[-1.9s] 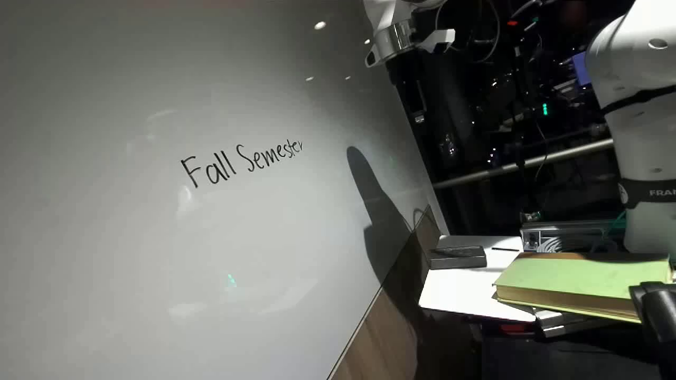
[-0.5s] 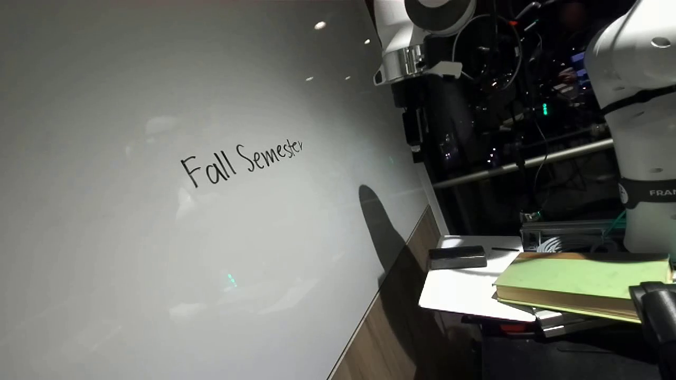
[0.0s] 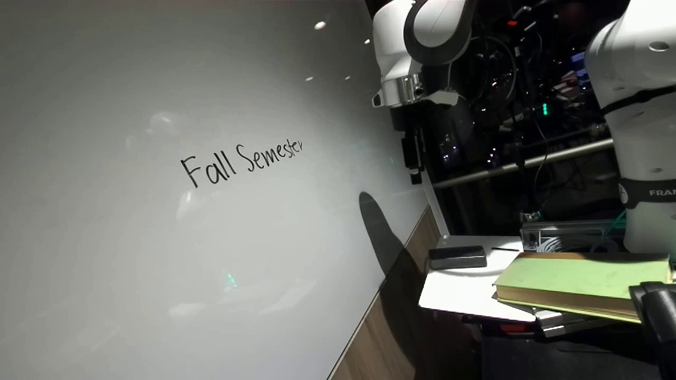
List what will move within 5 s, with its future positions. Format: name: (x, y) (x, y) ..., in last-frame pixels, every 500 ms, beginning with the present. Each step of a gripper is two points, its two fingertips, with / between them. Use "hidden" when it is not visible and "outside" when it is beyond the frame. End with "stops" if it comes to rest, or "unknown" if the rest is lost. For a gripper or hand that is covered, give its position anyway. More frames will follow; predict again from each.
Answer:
gripper: (420, 172)/(417, 184) (434, 189)/(434, 203) (451, 211)/(454, 227) (465, 246)/(472, 265) (443, 251)/(449, 272) (418, 231)/(422, 250) (429, 217)/(433, 236) (432, 218)/(437, 237) (430, 220)/(439, 239) (436, 222)/(447, 241) (439, 233)/(450, 254)

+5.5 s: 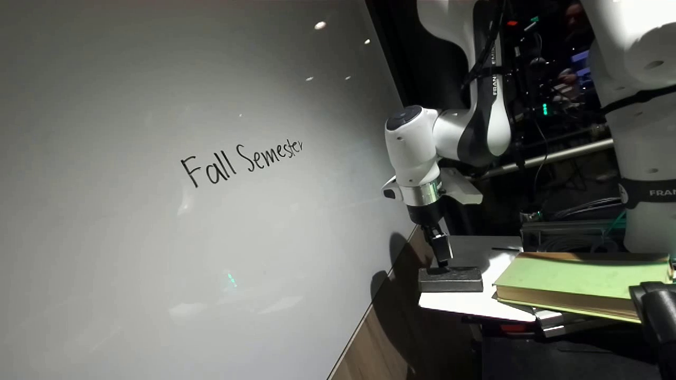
gripper: (429, 241)/(441, 265) (429, 242)/(439, 267) (426, 229)/(431, 252) (427, 221)/(435, 240) (430, 222)/(441, 242) (440, 234)/(454, 255) (444, 259)/(457, 285) (439, 261)/(452, 289) (450, 268)/(466, 298) (464, 282)/(482, 316) (452, 271)/(464, 302)

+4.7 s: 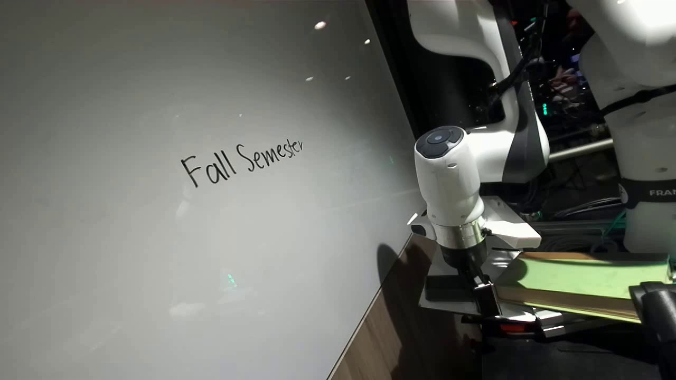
gripper: (464, 282)/(482, 316) (445, 263)/(453, 294) (444, 257)/(448, 284) (439, 262)/(442, 291) (427, 246)/(427, 272) (434, 244)/(436, 269) (438, 237)/(441, 261) (447, 242)/(452, 267) (460, 254)/(469, 280) (463, 258)/(469, 283) (465, 266)/(469, 282)

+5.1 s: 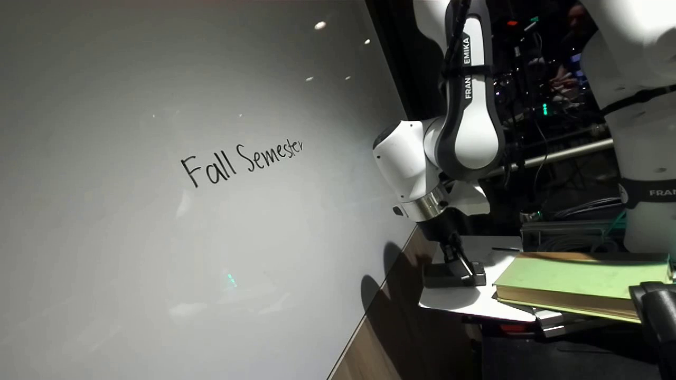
black whiteboard eraser: (454, 274) (428, 256) (391, 205) (360, 162) (336, 147) (323, 137) (322, 147) (327, 167) (328, 170) (321, 157) (312, 147)
gripper: (464, 267)/(469, 283) (441, 256)/(444, 271) (406, 199)/(405, 211) (372, 161)/(368, 170) (352, 152)/(346, 160) (332, 142)/(323, 148) (331, 152)/(321, 159) (341, 179)/(331, 188) (342, 185)/(333, 194) (334, 168)/(323, 175) (323, 155)/(311, 162)

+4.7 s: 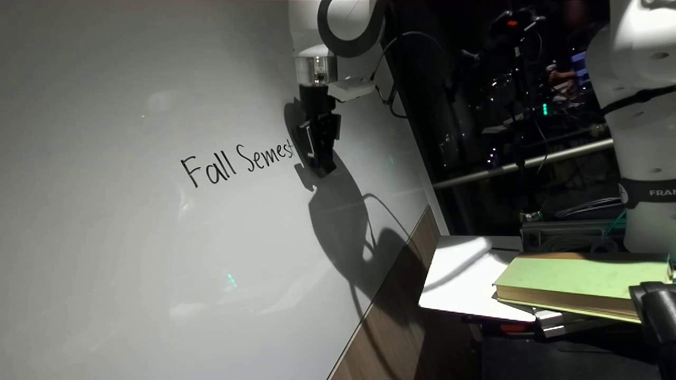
black whiteboard eraser: (316, 149) (309, 146) (301, 150) (303, 157) (305, 164) (314, 164) (325, 163) (335, 162) (326, 155) (315, 149) (302, 149)
gripper: (327, 158)/(315, 166) (320, 156)/(308, 163) (311, 160)/(300, 168) (307, 157)/(295, 164) (314, 169)/(303, 178) (337, 194)/(329, 205) (342, 196)/(334, 206) (348, 170)/(340, 180) (345, 162)/(336, 171) (326, 157)/(316, 165) (313, 157)/(302, 165)

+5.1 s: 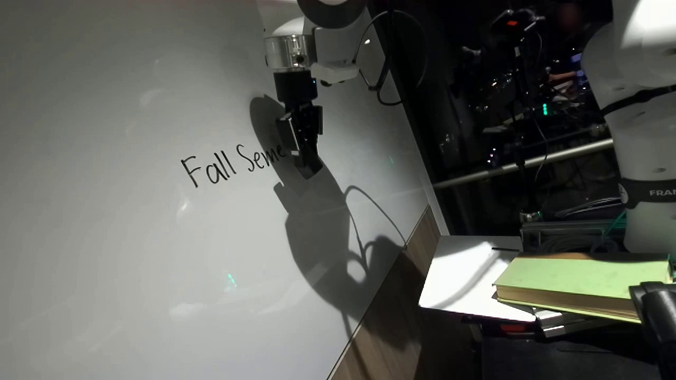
black whiteboard eraser: (300, 149) (285, 150) (272, 154) (256, 159) (240, 173) (245, 175) (271, 168) (299, 159) (318, 151) (321, 147) (324, 144)
gripper: (312, 157)/(301, 165) (299, 158)/(288, 167) (286, 163)/(275, 173) (271, 167)/(259, 178) (260, 180)/(248, 194) (264, 181)/(253, 195) (288, 173)/(278, 186) (315, 163)/(308, 175) (333, 156)/(325, 166) (338, 142)/(331, 150) (333, 153)/(326, 163)

